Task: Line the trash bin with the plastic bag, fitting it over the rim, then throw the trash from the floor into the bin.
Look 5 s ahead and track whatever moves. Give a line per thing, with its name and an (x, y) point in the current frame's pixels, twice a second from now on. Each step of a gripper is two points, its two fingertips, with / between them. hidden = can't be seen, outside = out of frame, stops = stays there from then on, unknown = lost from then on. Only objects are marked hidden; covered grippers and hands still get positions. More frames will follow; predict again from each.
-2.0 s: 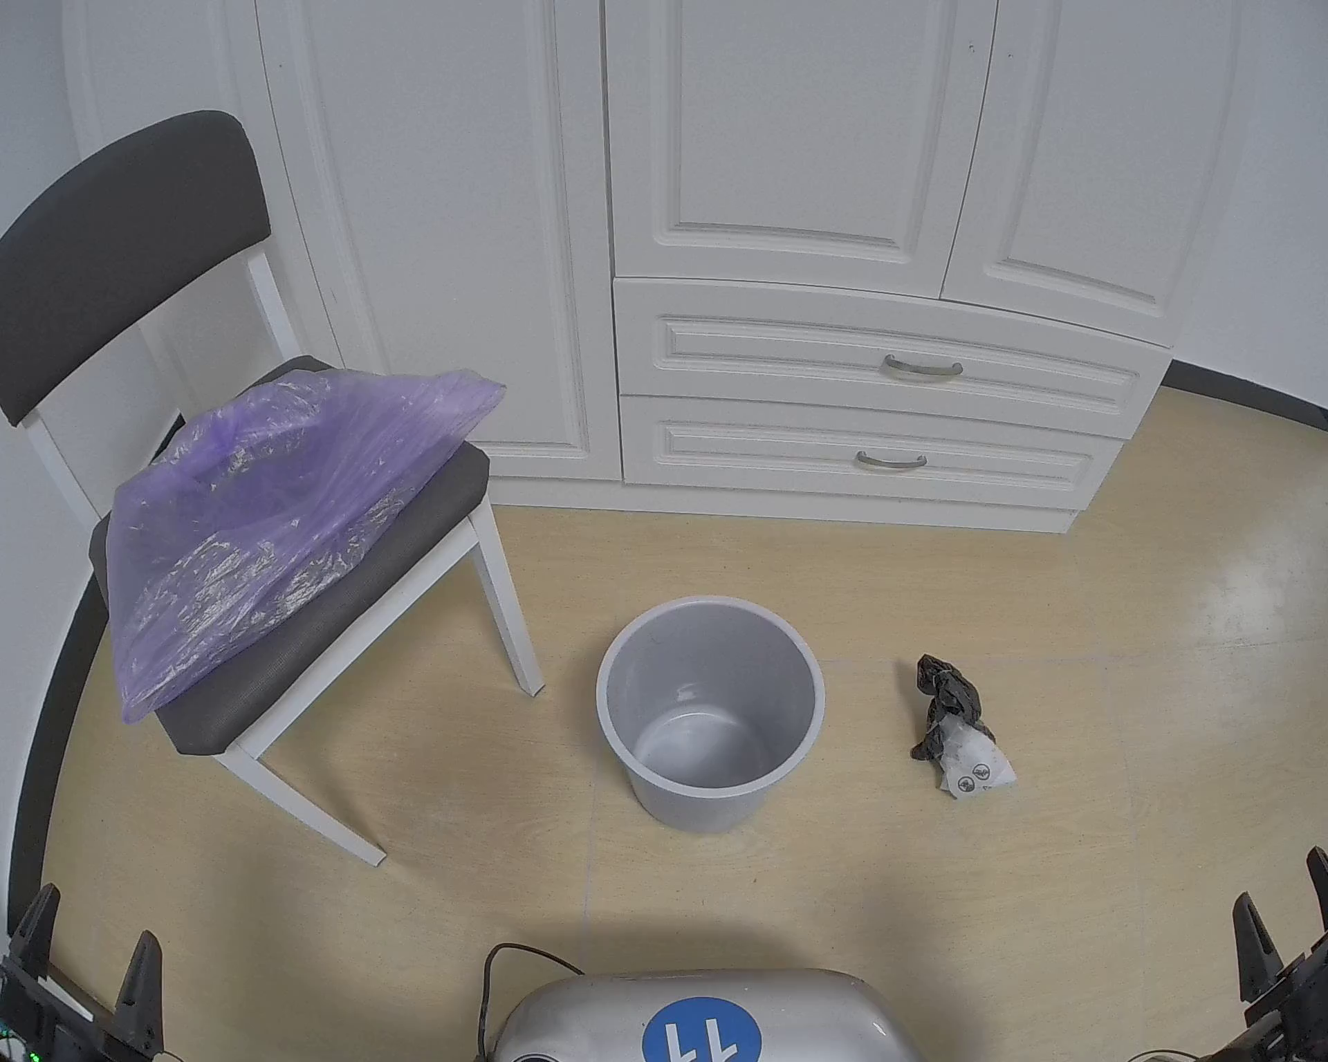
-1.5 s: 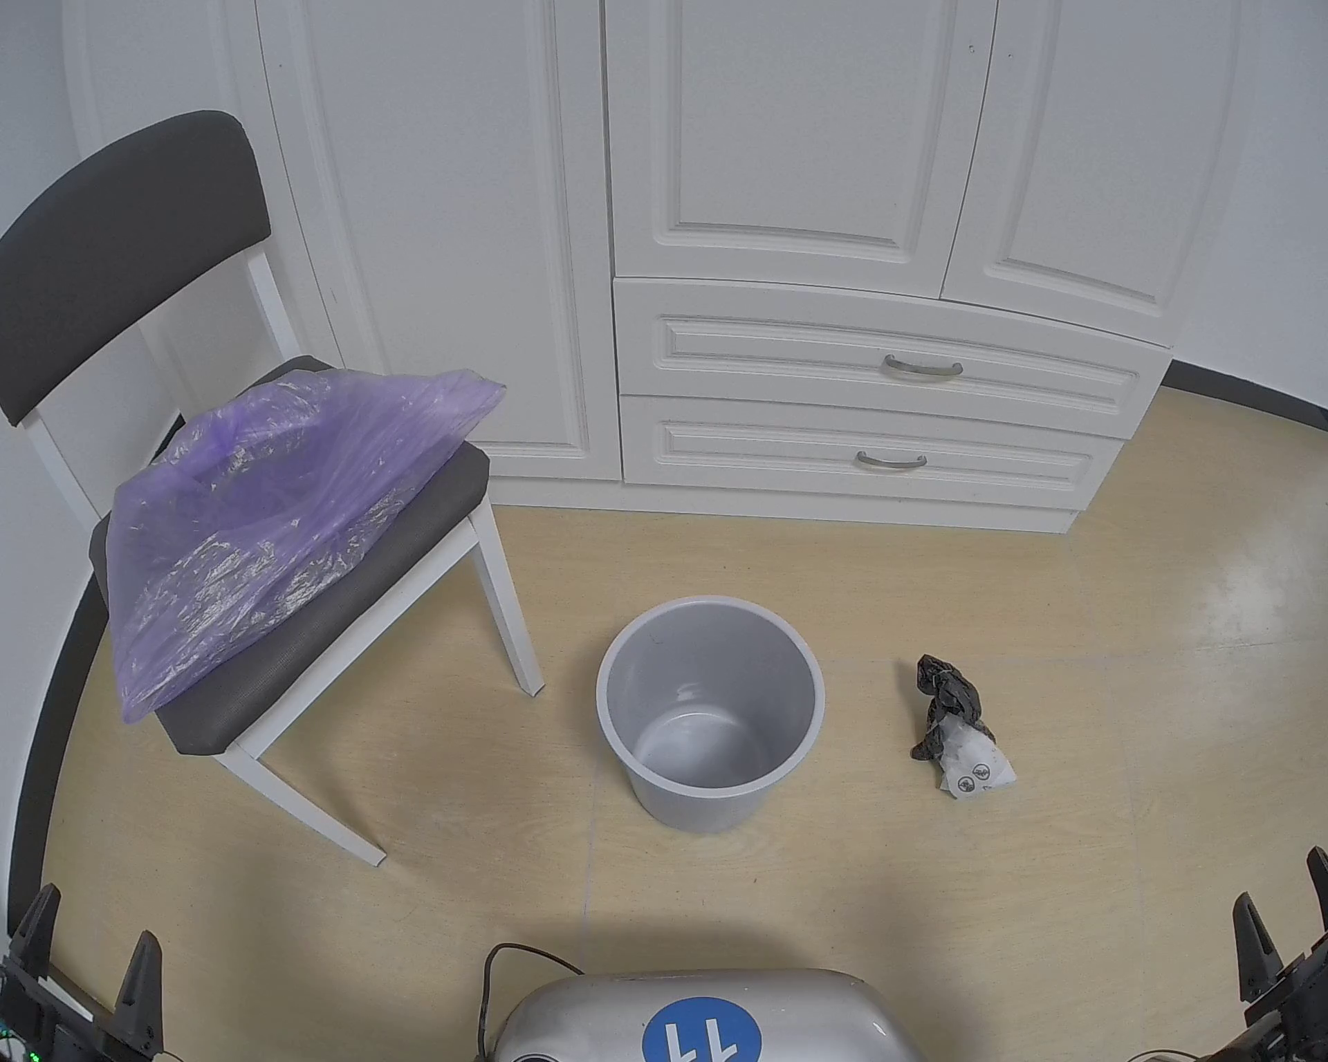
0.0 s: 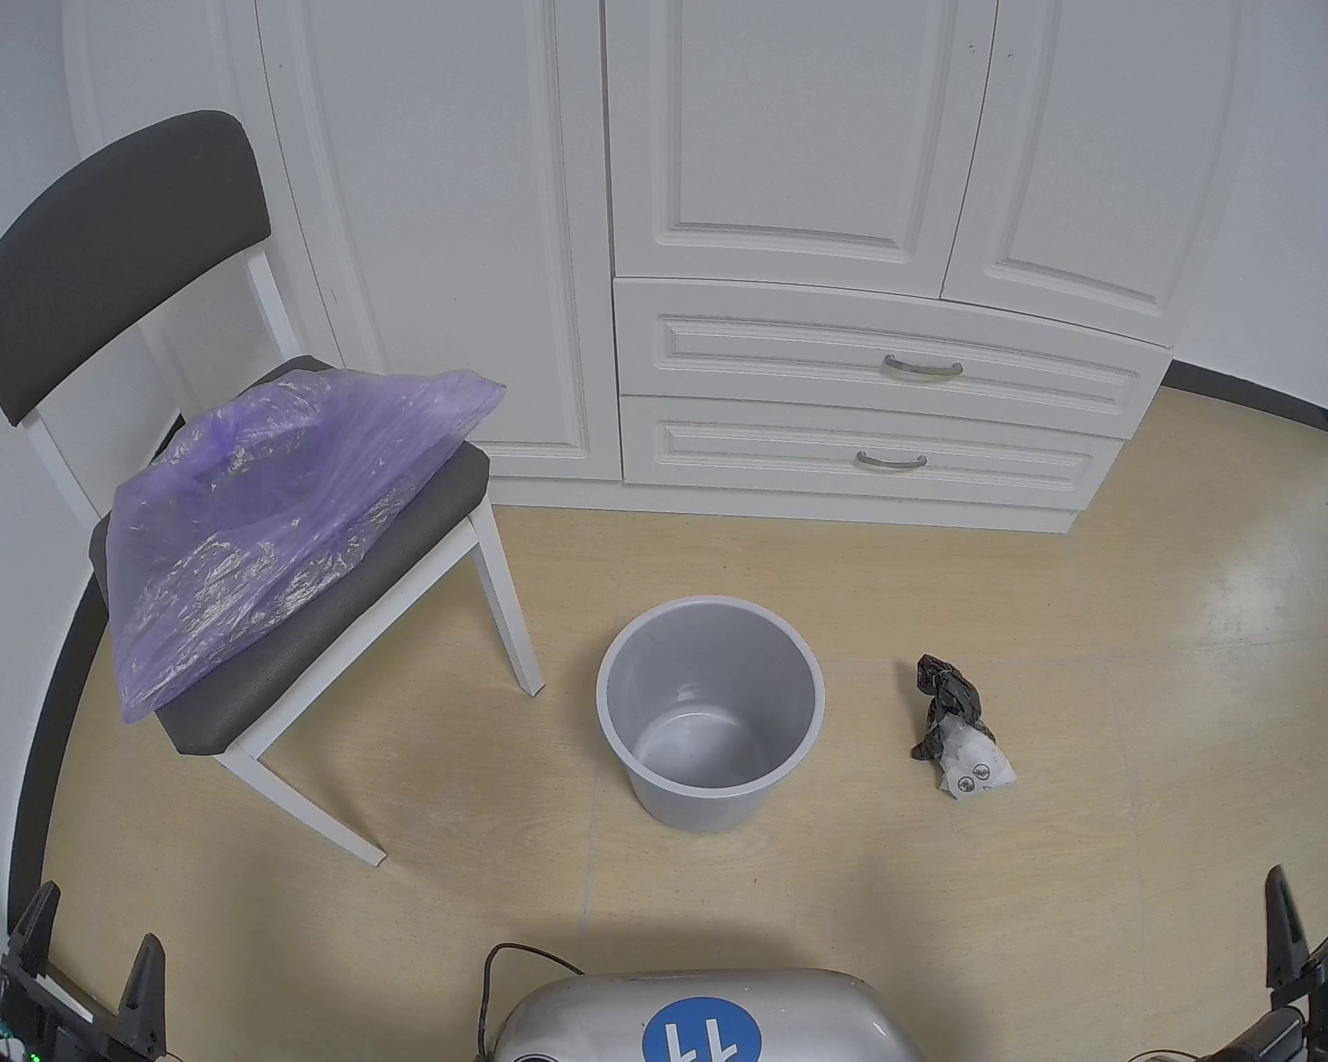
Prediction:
purple plastic bag: (270, 508) (270, 508) (270, 508) (270, 508) (270, 508) (270, 508) (270, 508) (270, 507) (270, 501) (273, 491) (276, 481)
robot's left gripper: (56, 888)/(152, 936) outside/(64, 868) (23, 677)/(129, 747) (60, 638)/(161, 679) (50, 688)/(143, 742) (53, 686)/(141, 734) (58, 684)/(142, 725) (61, 665)/(145, 703) (60, 643)/(143, 678) (48, 585)/(131, 609) (67, 584)/(148, 598)
robot's right gripper: (1273, 870)/outside (1319, 805)/outside (1270, 632)/outside (1106, 440)/(1197, 454) (1038, 492)/(1137, 492) (1038, 484)/(1137, 487) (1033, 473)/(1132, 479) (1017, 479)/(1119, 480) (1014, 481)/(1115, 481) (1022, 449)/(1122, 457) (1015, 445)/(1116, 453)

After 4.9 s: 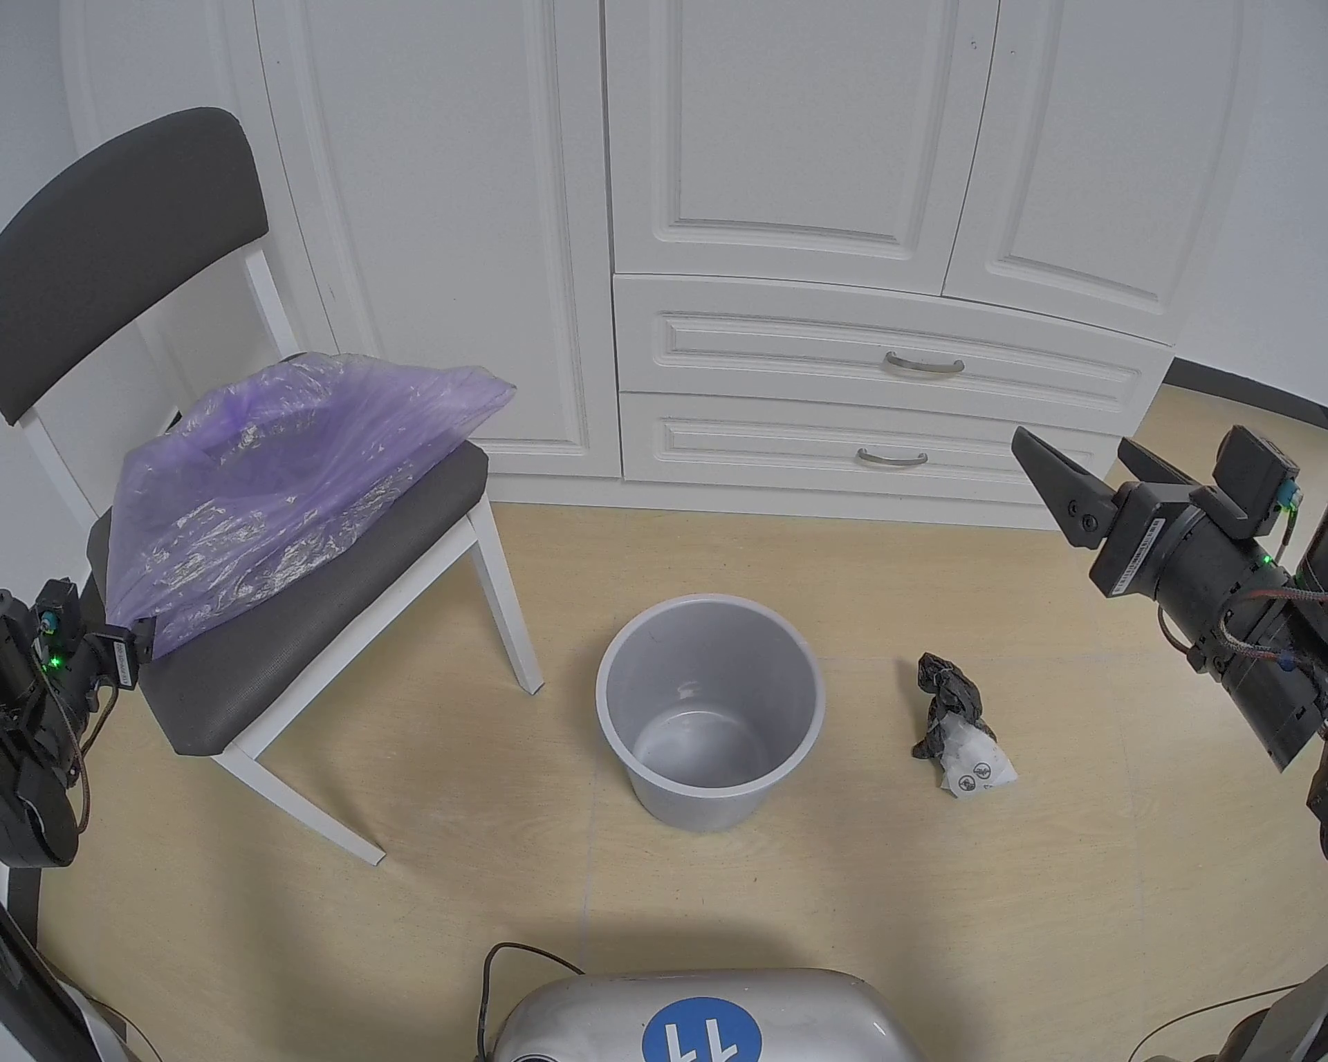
purple plastic bag: (276, 481) (274, 481) (273, 481) (304, 473) (357, 459) (389, 506) (352, 590) (348, 592) (318, 553) (303, 534) (319, 568)
robot's left gripper: (66, 587)/(148, 600) (68, 582)/(149, 595) (106, 587)/(111, 587) (125, 545)/(130, 546) (268, 404)/(275, 405) (202, 350)/(209, 350) (166, 315)/(172, 315) (148, 303)/(154, 303) (102, 265)/(105, 264) (26, 217)/(25, 216) (5, 207)/(2, 205)
robot's right gripper: (1018, 443)/(1118, 452) (1012, 451)/(1113, 457) (1008, 461)/(1110, 464) (969, 495)/(1079, 491) (934, 530)/(1055, 514) (842, 652)/(978, 603) (787, 696)/(920, 658) (769, 772)/(896, 751) (744, 742)/(868, 755) (704, 714)/(821, 733) (715, 643)/(811, 678)

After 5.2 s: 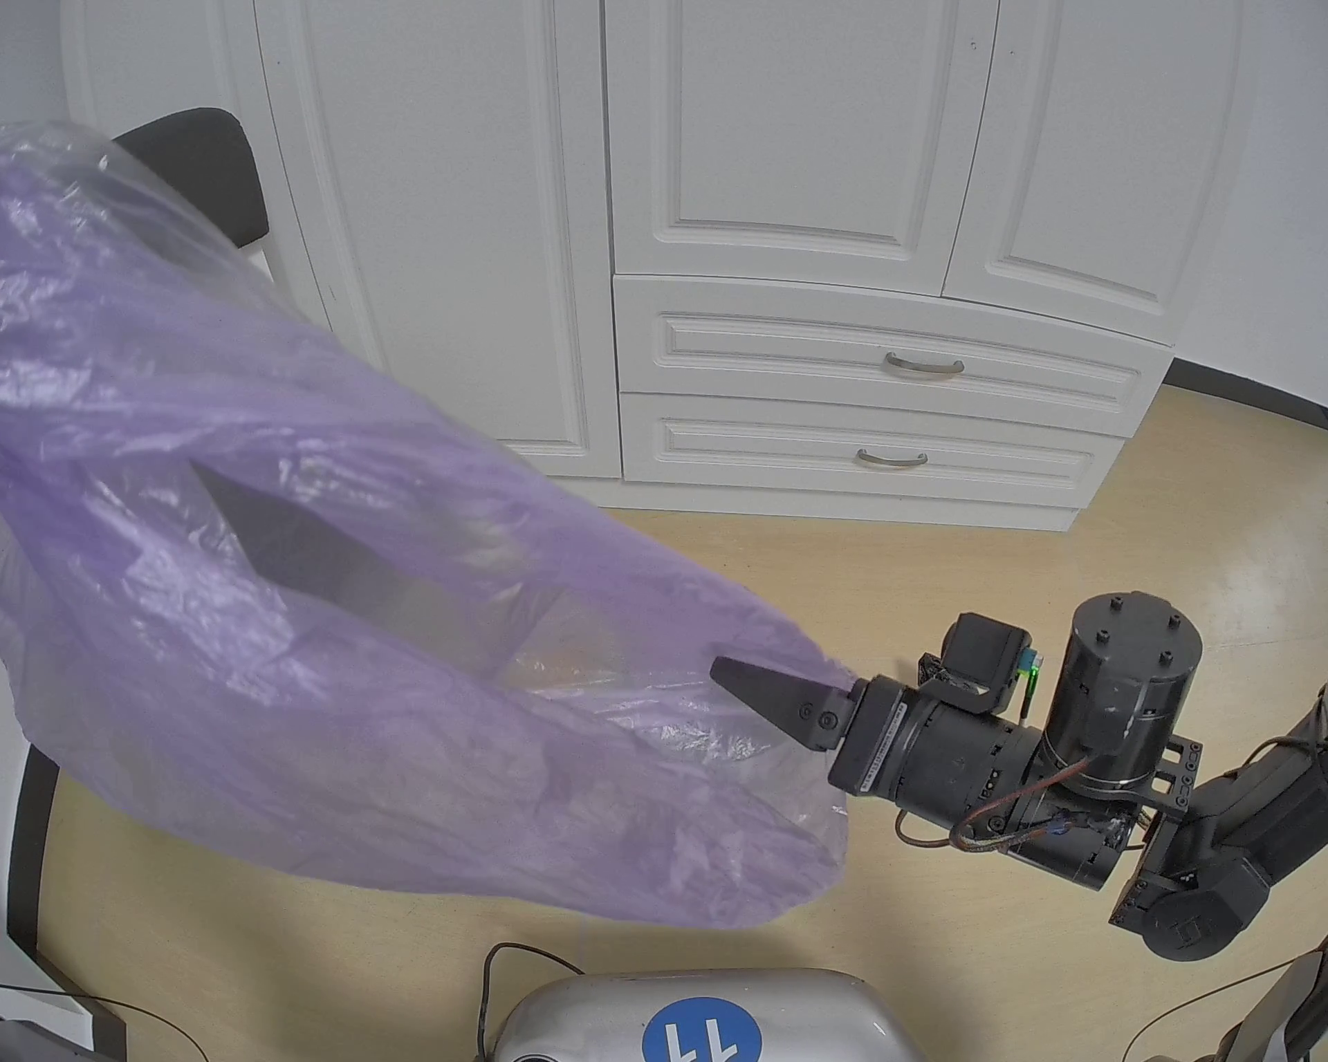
purple plastic bag: (328, 587) (334, 599) (334, 609) (327, 610) (326, 608) (331, 610) (420, 633) (611, 689) (747, 731) (726, 734) (714, 705)
robot's left gripper: outside outside (4, 168)/(1, 165) (13, 171)/(9, 168) (12, 168)/(9, 165) (14, 171)/(11, 169) (135, 274)/(134, 274) (379, 528)/(387, 533) (452, 715)/(459, 719) (412, 630)/(419, 633) (364, 626)/(371, 629)
robot's right gripper: (720, 674)/(803, 699) (731, 735)/(800, 740) (691, 814)/(770, 800) (662, 791)/(753, 779) (644, 804)/(737, 789) (669, 802)/(713, 794) (733, 746)/(738, 744) (880, 686)/(885, 685) (1023, 587)/(1028, 585) (1038, 667)/(1044, 664) (1072, 692)/(1077, 689)

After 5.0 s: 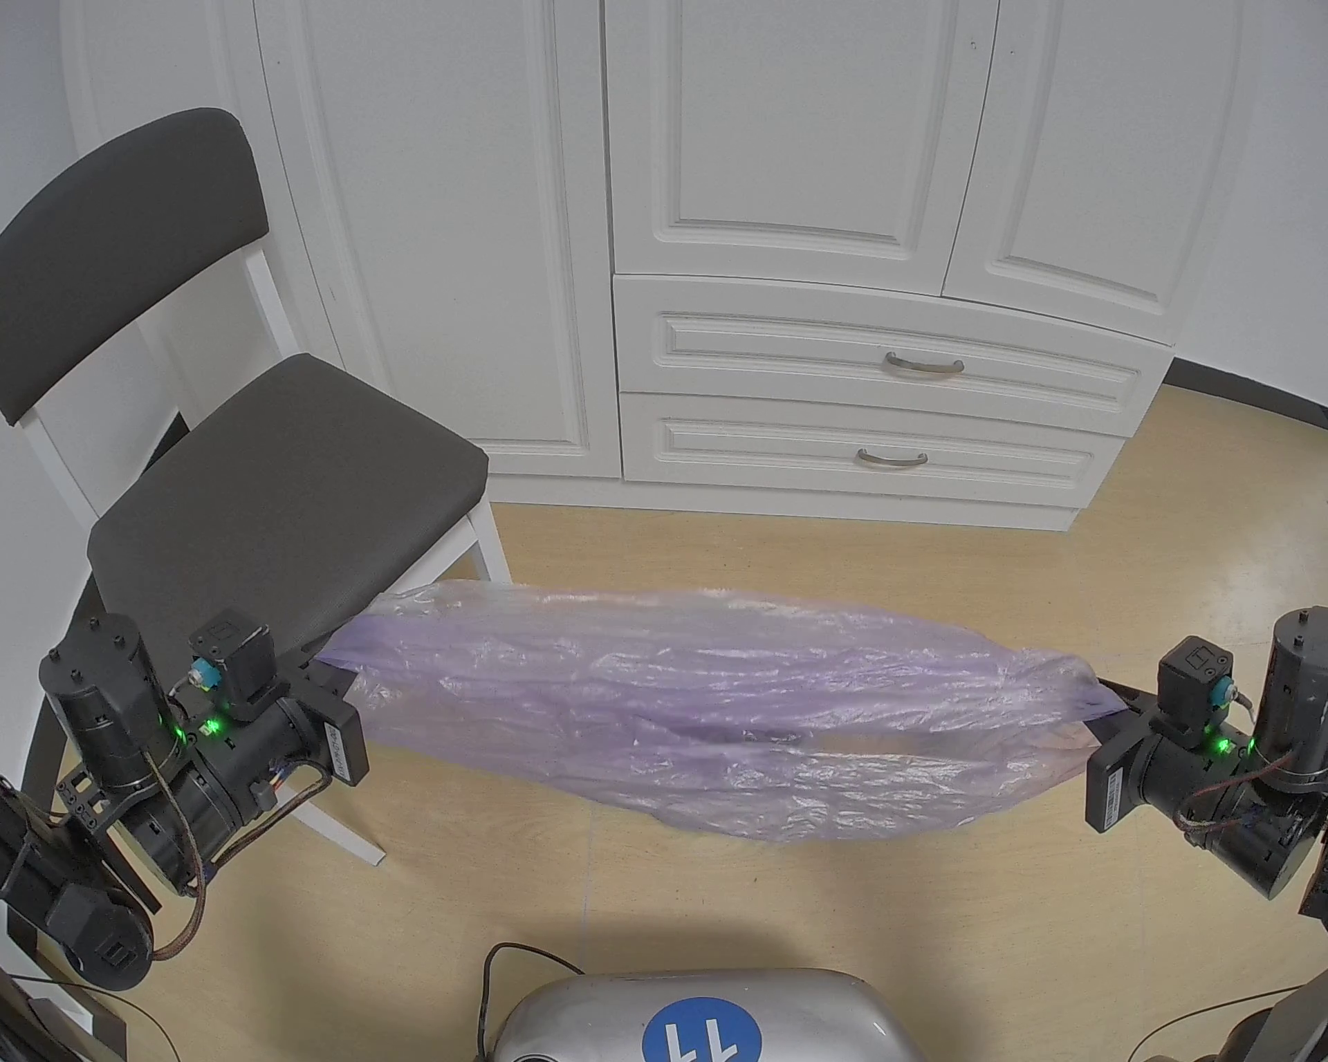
purple plastic bag: (714, 705) (701, 689) (705, 714) (744, 731) (778, 693) (809, 682) (758, 680) (735, 689) (727, 711) stops
robot's left gripper: (364, 626)/(371, 629) (335, 609)/(341, 612) (319, 598)/(325, 601) (414, 605)/(421, 608) (572, 492)/(580, 495) (729, 508)/(738, 510) (727, 546)/(735, 546) (725, 564)/(732, 564) (715, 600)/(721, 599) (727, 625)/(733, 624) (680, 614)/(685, 613)
robot's right gripper: (1072, 692)/(1077, 689) (1099, 695)/(1104, 691) (1105, 702)/(1111, 699) (1089, 685)/(1094, 681) (1021, 644)/(1027, 640) (912, 634)/(919, 630) (838, 646)/(844, 644) (816, 651)/(821, 649) (789, 678)/(794, 676) (782, 670)/(787, 669) (799, 659)/(803, 659)

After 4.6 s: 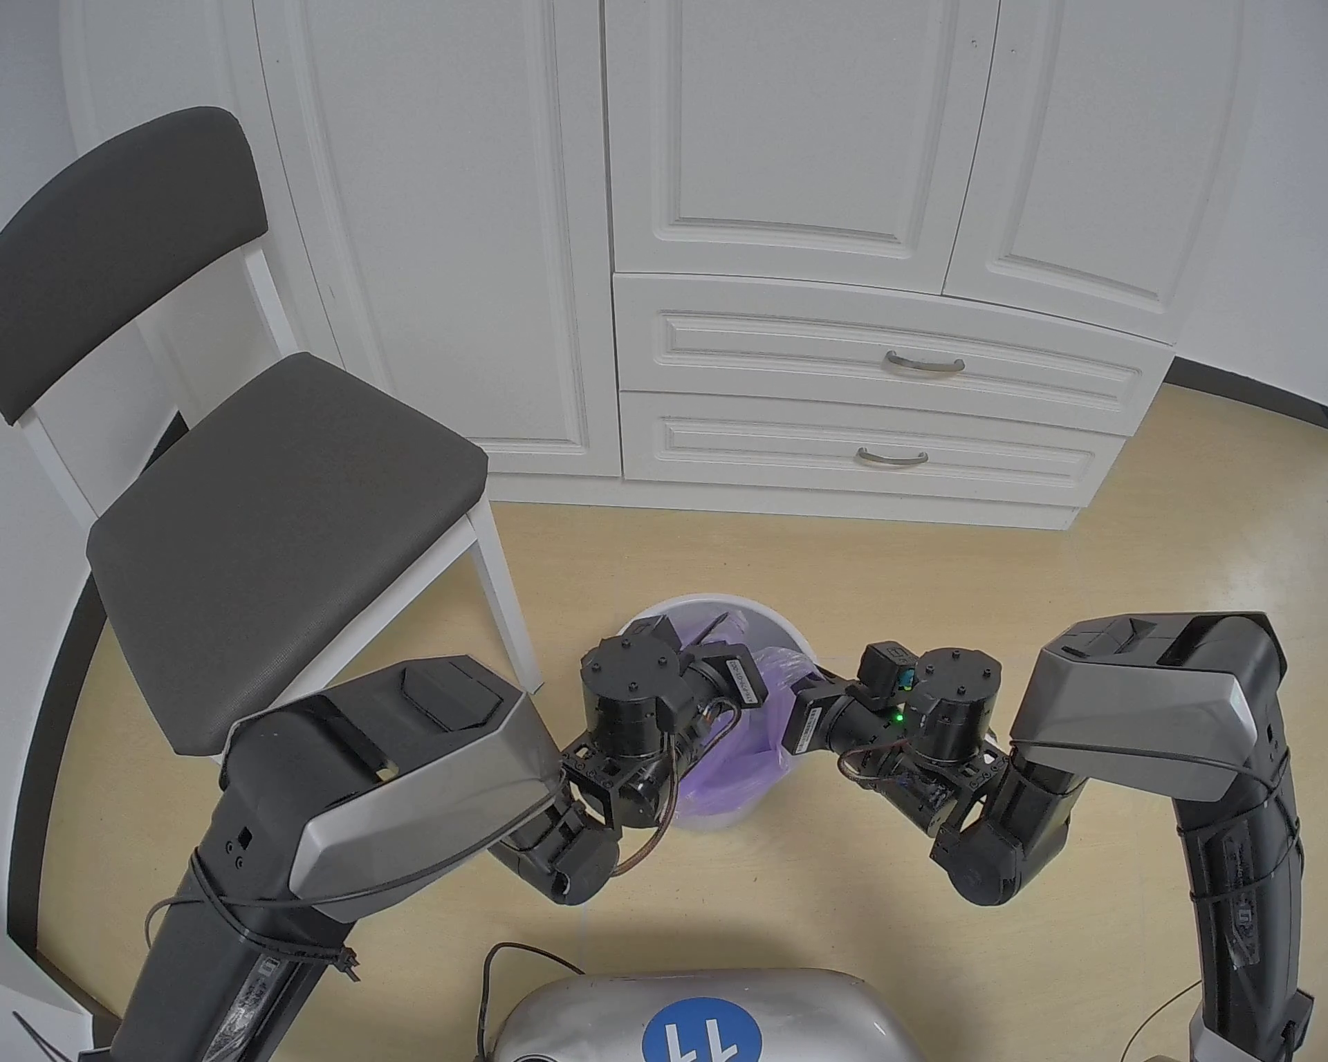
purple plastic bag: (720, 724) (728, 715) (734, 705) (733, 691) (737, 689) (746, 722) (749, 739) (748, 743) (751, 753) (753, 735) (752, 726)
robot's left gripper: (724, 619)/(729, 618) (667, 608)/(671, 606) (634, 604)/(638, 603) (546, 625)/(551, 626) (523, 646)/(528, 647) (523, 706)/(528, 708) (503, 739)/(508, 741) (493, 732)/(497, 735) (534, 753)/(539, 755) (545, 706)/(550, 707) (522, 700)/(527, 700)
robot's right gripper: (785, 666)/(789, 666) (808, 651)/(811, 651) (874, 633)/(878, 632) (939, 637)/(943, 636) (960, 677)/(963, 675) (967, 720)/(971, 717) (978, 737)/(981, 734) (991, 745)/(994, 742) (966, 754)/(969, 751) (947, 712)/(951, 710) (953, 715)/(956, 712)

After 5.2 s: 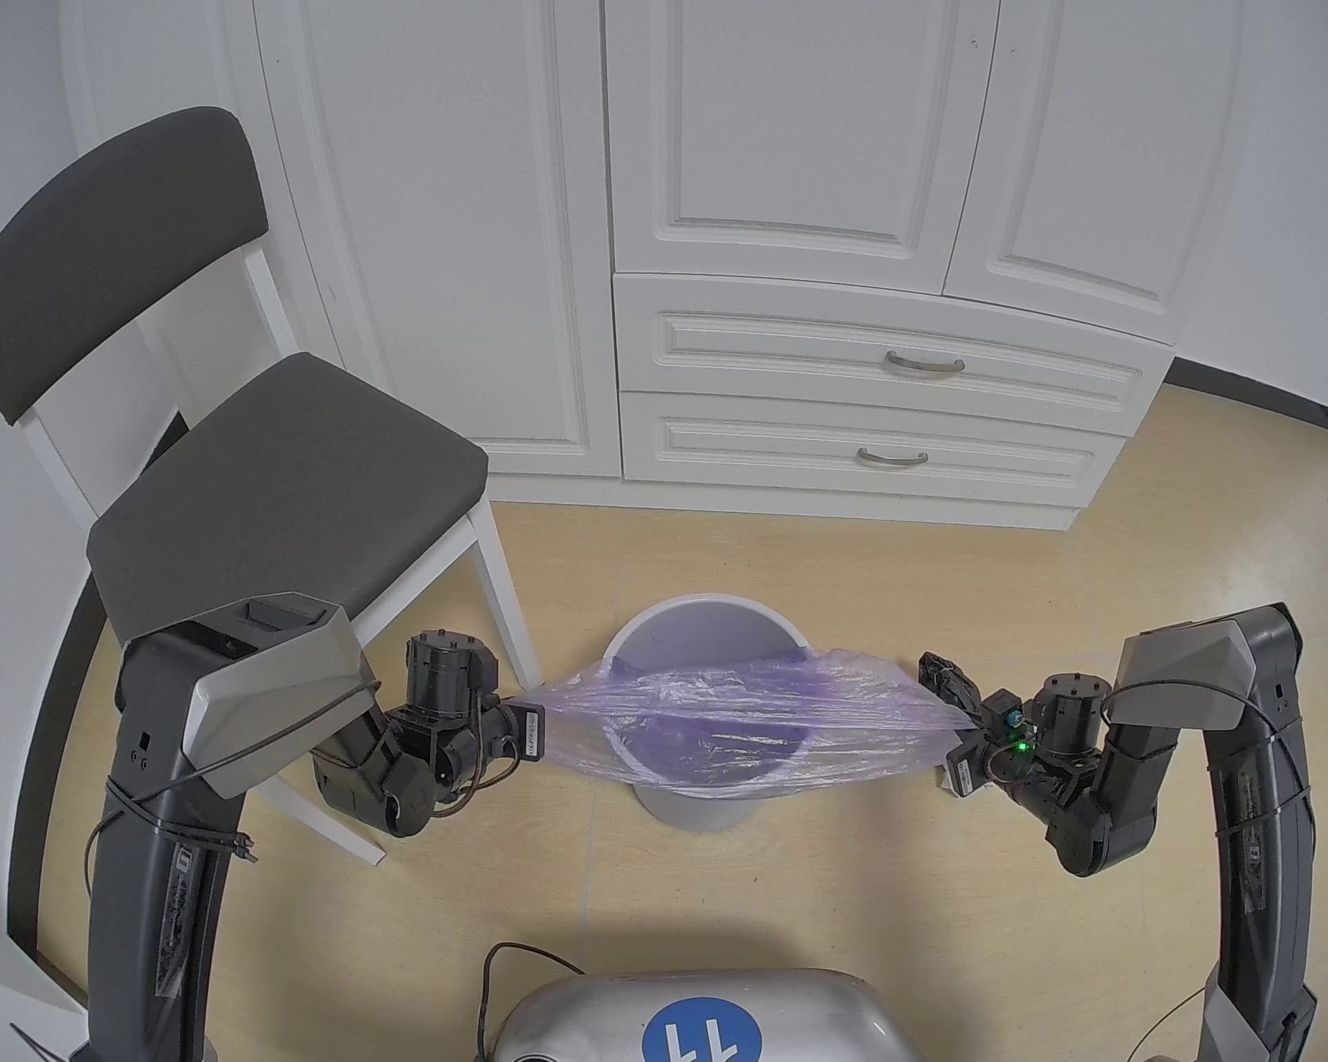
purple plastic bag: (751, 724) (753, 728) (753, 743) (759, 743) (755, 738) (755, 734) (741, 736) (734, 738) stops
robot's left gripper: (514, 702)/(519, 703) (518, 704)/(523, 705) (532, 692)/(537, 693) (519, 724)/(524, 725) (506, 723)/(511, 724) (501, 724)/(506, 725) (502, 725)/(507, 726) (506, 722)/(510, 723) (530, 700)/(535, 700) (539, 675)/(544, 675) (528, 673)/(557, 676)
robot's right gripper: (958, 722)/(962, 720) (953, 726)/(956, 723) (940, 728)/(944, 725) (962, 728)/(965, 726) (972, 746)/(975, 744) (980, 748)/(982, 746) (1006, 754)/(1007, 753) (1001, 736)/(1002, 734) (942, 694)/(946, 692) (833, 715)/(837, 713) (746, 737)/(751, 735)

